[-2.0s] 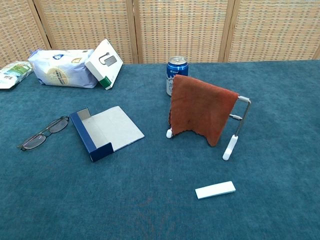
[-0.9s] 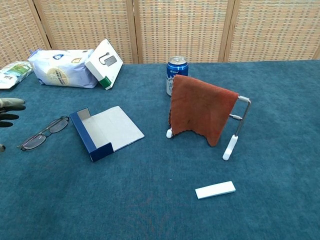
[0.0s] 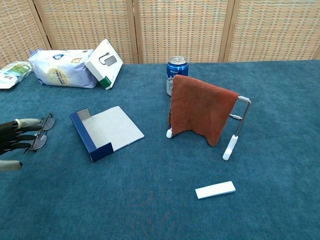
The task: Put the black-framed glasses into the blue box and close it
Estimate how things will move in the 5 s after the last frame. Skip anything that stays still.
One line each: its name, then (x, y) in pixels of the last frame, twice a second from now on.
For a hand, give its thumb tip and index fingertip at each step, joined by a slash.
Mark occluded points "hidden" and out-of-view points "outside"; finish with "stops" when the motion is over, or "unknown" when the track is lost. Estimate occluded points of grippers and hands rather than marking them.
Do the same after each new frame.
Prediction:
black-framed glasses: (42, 133) (40, 138) (40, 138) (40, 138) (40, 138) (40, 138) (41, 139) (39, 136) (41, 112) (86, 103) (104, 110)
five-fingered robot hand: (22, 164)/(41, 121) (33, 172)/(57, 124) (2, 140)/(23, 100) (0, 125)/(9, 98) (24, 130)/(33, 113) (34, 128)/(41, 119) (41, 136)/(48, 128) (38, 133)/(42, 128) (40, 108)/(41, 106) (85, 99)/(87, 96) (104, 106)/(106, 103)

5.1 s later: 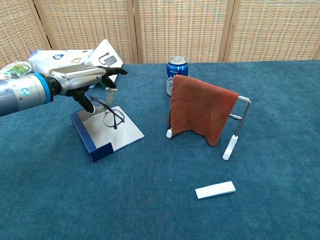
black-framed glasses: (106, 112) (104, 123) (102, 128) (97, 130) (98, 129) (103, 127) (108, 125) (108, 125) (108, 125) (108, 125) (105, 124)
five-fingered robot hand: (106, 107)/(107, 105) (105, 119)/(106, 116) (102, 124)/(105, 118) (96, 128)/(110, 113) (96, 126)/(115, 102) (102, 120)/(121, 97) (105, 117)/(126, 94) (106, 121)/(130, 94) (116, 134)/(141, 103) (124, 144)/(147, 113) (111, 146)/(133, 116)

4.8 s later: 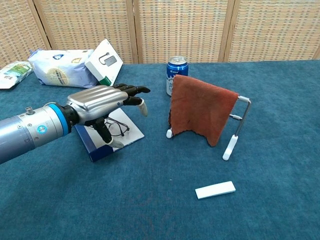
black-framed glasses: (108, 125) (101, 123) (93, 121) (89, 119) (89, 119) (89, 119) (89, 121) (90, 131) (80, 147) (71, 155) (69, 157)
blue box: (105, 132) (95, 129) (85, 125) (82, 122) (82, 122) (82, 122) (83, 123) (84, 131) (77, 147) (71, 154) (70, 155)
five-fingered robot hand: (123, 146)/(146, 116) (92, 145)/(114, 116) (59, 137)/(79, 109) (37, 111)/(55, 81) (55, 98)/(67, 66) (79, 97)/(84, 68) (95, 101)/(97, 76) (110, 116)/(118, 89) (107, 147)/(131, 111) (97, 157)/(133, 114) (77, 138)/(111, 88)

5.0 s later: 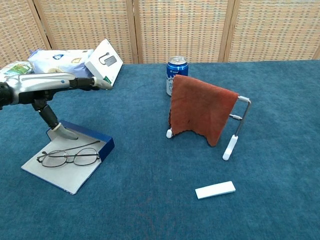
black-framed glasses: (69, 157) (69, 157) (69, 157) (69, 157) (70, 157) (70, 157) (73, 155) (79, 148) (81, 144) stops
five-fingered robot hand: (77, 138)/(111, 88) (58, 141)/(88, 92) (61, 148)/(92, 99) (65, 152)/(96, 104) (62, 149)/(95, 99) (54, 157)/(90, 107) (61, 160)/(96, 112) (69, 150)/(102, 107) (73, 145)/(105, 102) (56, 148)/(91, 99) (38, 157)/(72, 108)

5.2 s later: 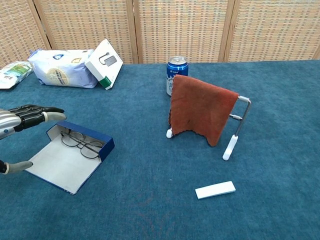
black-framed glasses: (82, 144) (82, 144) (82, 144) (82, 144) (82, 144) (83, 143) (85, 141) (86, 140) (82, 143) (72, 150) (52, 158)
blue box: (70, 155) (70, 155) (70, 155) (70, 155) (70, 155) (71, 154) (73, 150) (75, 146) (73, 146) (64, 150) (45, 155)
five-fingered robot hand: (33, 164)/(66, 118) (34, 178)/(67, 134) (37, 179)/(65, 145) (36, 181)/(63, 146) (40, 180)/(67, 147) (42, 178)/(66, 150) (43, 169)/(64, 151) (46, 159)/(65, 146) (47, 156)/(58, 149) (40, 154)/(44, 153) (17, 151)/(23, 149)

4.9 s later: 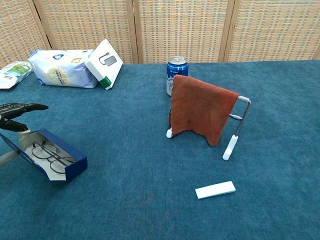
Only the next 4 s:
black-framed glasses: (53, 157) (50, 161) (58, 167) hidden hidden hidden hidden hidden hidden
blue box: (46, 155) (41, 157) (53, 161) (58, 161) stops
five-fingered robot hand: (18, 152)/(23, 149) (15, 149)/(22, 145) (37, 154)/(44, 148) (45, 153)/(62, 136) (42, 156)/(75, 110) (43, 172)/(85, 125) (49, 178)/(92, 137) (53, 174)/(77, 148) (48, 171)/(86, 126)

